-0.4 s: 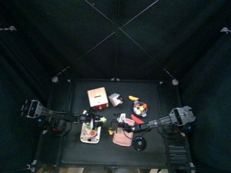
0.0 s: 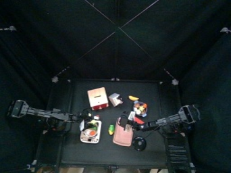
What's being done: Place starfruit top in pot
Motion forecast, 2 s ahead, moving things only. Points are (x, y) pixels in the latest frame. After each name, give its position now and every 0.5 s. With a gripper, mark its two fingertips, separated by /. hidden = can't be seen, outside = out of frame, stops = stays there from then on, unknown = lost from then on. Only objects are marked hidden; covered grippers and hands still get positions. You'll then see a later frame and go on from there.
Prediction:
yellow-green starfruit top: (93, 122) (90, 122) (89, 127) (90, 127) (91, 128)
robot's left gripper: (95, 121)/(95, 127) (91, 123)/(91, 129) (91, 126)/(90, 133) (93, 126)/(91, 133) (94, 126)/(92, 134)

